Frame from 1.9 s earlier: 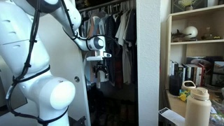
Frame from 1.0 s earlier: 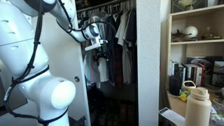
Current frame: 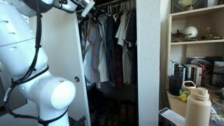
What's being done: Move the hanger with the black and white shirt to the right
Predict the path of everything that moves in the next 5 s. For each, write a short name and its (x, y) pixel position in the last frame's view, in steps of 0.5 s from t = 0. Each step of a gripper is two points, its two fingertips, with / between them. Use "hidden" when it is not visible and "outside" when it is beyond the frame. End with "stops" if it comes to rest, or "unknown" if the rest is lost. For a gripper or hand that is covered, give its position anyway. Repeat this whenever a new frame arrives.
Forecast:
gripper: (108, 18)/(102, 25) (111, 10)/(105, 18) (112, 9)/(107, 17) (113, 11)/(108, 18) (114, 11)/(108, 18) (112, 9)/(106, 14) (114, 6)/(108, 12) (116, 7)/(110, 14) (117, 11)/(111, 17) (114, 13)/(108, 19) (113, 14)/(108, 20)

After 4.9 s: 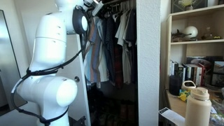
gripper: (113, 14)/(108, 20) (114, 15)/(110, 20) (116, 19)/(115, 19) (116, 19)/(116, 19) (116, 19)/(115, 19) (115, 19)/(115, 19) (115, 17)/(114, 18) (114, 15)/(114, 16) (115, 13)/(114, 14) stops

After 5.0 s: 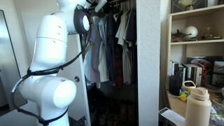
dark patterned shirt on hanger: (111, 47) (110, 47) (110, 46) (110, 46) (109, 45) (109, 44) (107, 43) (106, 41) (103, 41) (101, 42) (100, 42)
gripper: (114, 13)/(114, 14) (113, 13)/(113, 14) (112, 13)/(112, 13) (111, 12)/(110, 13) (109, 12)/(109, 12) (107, 11)/(106, 11) (104, 9)/(103, 9) (100, 8)/(100, 9) (95, 10)/(94, 11) (90, 15)/(89, 15) (90, 15)/(90, 15)

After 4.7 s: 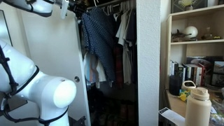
dark patterned shirt on hanger: (101, 42) (100, 42) (99, 41) (94, 39) (86, 41) (70, 45) (68, 46) (75, 50) (84, 48) (91, 45) (97, 45)
gripper: (90, 15)/(90, 15) (90, 15)/(90, 15) (88, 13)/(88, 14) (78, 6)/(78, 7) (67, 1)/(66, 1) outside outside outside outside outside outside

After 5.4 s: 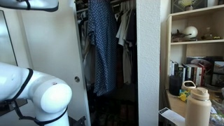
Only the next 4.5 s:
dark patterned shirt on hanger: (103, 44) (109, 45) (112, 45) (113, 45) (114, 45) (114, 45) (114, 45) (113, 45) (111, 46) (111, 46)
gripper: outside (106, 3)/(106, 3) (110, 4)/(110, 5) (111, 6)/(110, 6) (114, 7)/(114, 7) (116, 6)/(116, 7) (116, 10)/(116, 10) (114, 8)/(112, 11) outside/(102, 2) outside

